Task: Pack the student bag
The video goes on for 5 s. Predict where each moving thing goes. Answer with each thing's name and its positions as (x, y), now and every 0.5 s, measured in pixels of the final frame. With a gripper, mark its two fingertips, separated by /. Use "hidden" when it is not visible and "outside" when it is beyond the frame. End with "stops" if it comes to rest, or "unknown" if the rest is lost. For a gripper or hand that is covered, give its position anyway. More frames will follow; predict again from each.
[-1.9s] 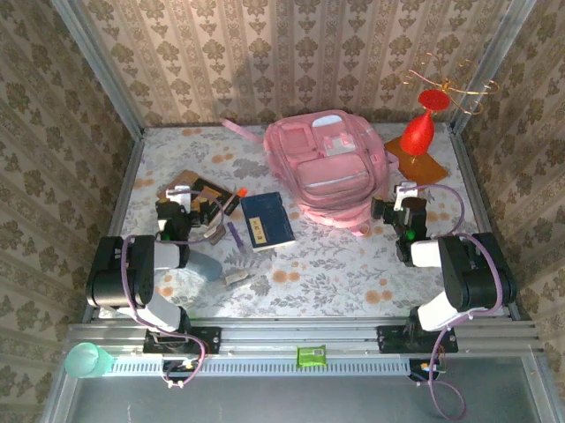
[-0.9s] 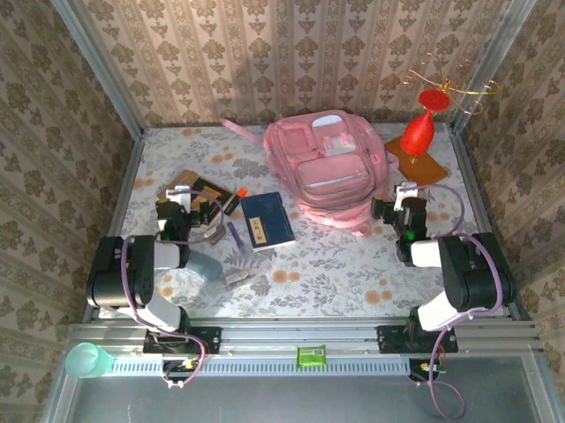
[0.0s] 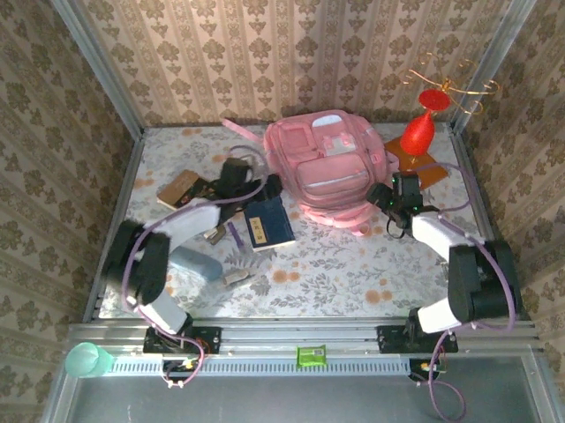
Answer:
pink backpack: (328, 167) (328, 167) (322, 167) (303, 174) (297, 179) (299, 178) (306, 171) (293, 177) (286, 173) stops
robot's left gripper: (254, 188)/(277, 182) (294, 199)/(307, 194) (288, 184)/(289, 184) (252, 147)/(252, 147) (224, 156)/(243, 151) (238, 222)/(257, 215) (243, 184)/(252, 180) (211, 194)/(238, 190) (270, 229)/(280, 233) (273, 215)/(283, 220) (277, 210)/(285, 213)
robot's right gripper: (373, 193)/(394, 206) (368, 200)/(373, 203) (344, 200)/(345, 201) (263, 212)/(273, 212) (334, 193)/(360, 202) (348, 197)/(358, 206) (344, 196)/(346, 197) (319, 211)/(320, 212) (312, 193)/(313, 194) stops

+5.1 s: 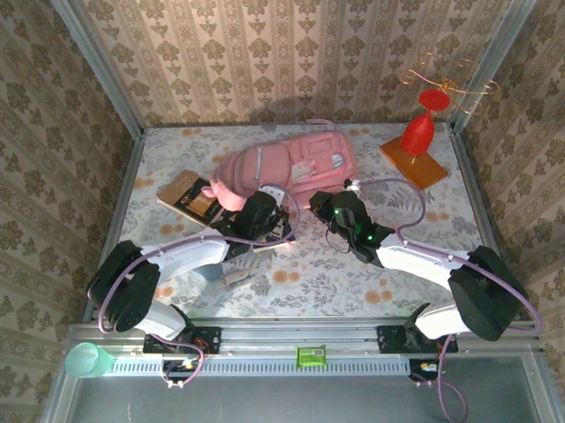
pink backpack: (284, 171) (288, 173) (295, 172) (296, 168) (300, 169) (308, 170) (313, 171) (315, 171) (317, 170) stops
dark blue notebook: (267, 221) (267, 221) (267, 221) (267, 221) (270, 226) (280, 229) (296, 236) (304, 239) (305, 242) stops
robot's left gripper: (278, 210)/(284, 212) (277, 211)/(277, 211) (260, 213)/(260, 213) (267, 222)/(267, 222) (278, 230)/(278, 230) (262, 221)/(262, 221) (270, 226)/(270, 226) (279, 228)/(279, 228) (253, 217)/(253, 217) (284, 213)/(295, 217) (291, 216)/(300, 219)
robot's right gripper: (313, 197)/(314, 198) (319, 199)/(320, 200) (332, 202)/(333, 202) (338, 189)/(345, 191) (307, 209)/(327, 219) (332, 208)/(333, 208) (339, 195)/(355, 201) (317, 214)/(325, 220) (345, 207)/(346, 208) (341, 208)/(342, 209) (340, 209)/(341, 209)

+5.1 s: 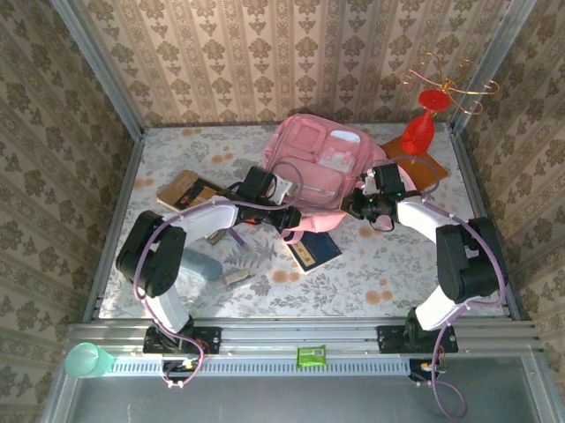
robot's left gripper: (292, 216)/(300, 219) (298, 216)/(300, 216) (293, 209)/(293, 209) (289, 210)/(290, 210) (271, 203)/(271, 203) (288, 210)/(297, 213) (303, 201)/(318, 207) (312, 207)/(316, 208) (309, 205)/(309, 205) (292, 197)/(292, 197) (303, 197)/(316, 200)
robot's right gripper: (340, 208)/(341, 209) (339, 208)/(340, 209) (342, 211)/(343, 211) (343, 210)/(343, 210) (349, 209)/(350, 210) (353, 211)/(353, 211) (346, 211)/(347, 212) stops

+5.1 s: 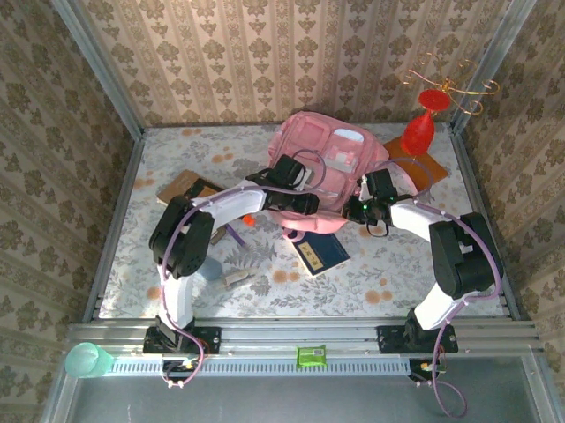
robot's left gripper: (302, 203)/(315, 206) (309, 205)/(316, 206) (312, 207)/(314, 207) (311, 205)/(311, 205) (309, 203)/(309, 203) (299, 199)/(299, 199) (304, 200)/(304, 200) (296, 204)/(296, 204) (300, 195)/(313, 197) (307, 205)/(316, 206) (310, 206)/(317, 206)

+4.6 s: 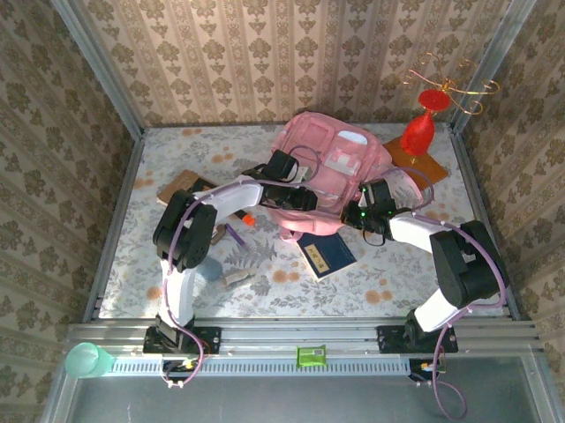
robot's left gripper: (308, 205)/(316, 206) (311, 207)/(317, 207) (316, 207)/(316, 207) (313, 206)/(313, 206) (313, 210)/(314, 210) (324, 208)/(324, 208) (303, 206)/(303, 206) (290, 203)/(290, 203) (265, 201)/(265, 201) (259, 201)/(265, 202) (283, 207)/(294, 210)

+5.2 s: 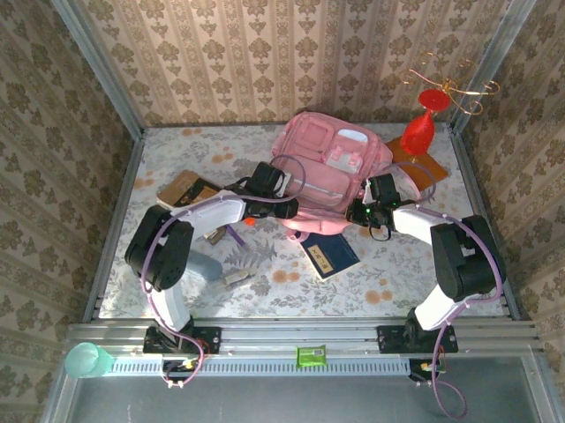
robot's left gripper: (285, 206)/(295, 208) (288, 208)/(296, 210) (287, 210)/(296, 212) (291, 213)/(295, 214) (285, 208)/(285, 208) (267, 207)/(267, 207) (276, 209)/(285, 211) (286, 210)/(295, 213) (283, 205)/(295, 208) (290, 201)/(294, 203) (286, 200)/(287, 201)

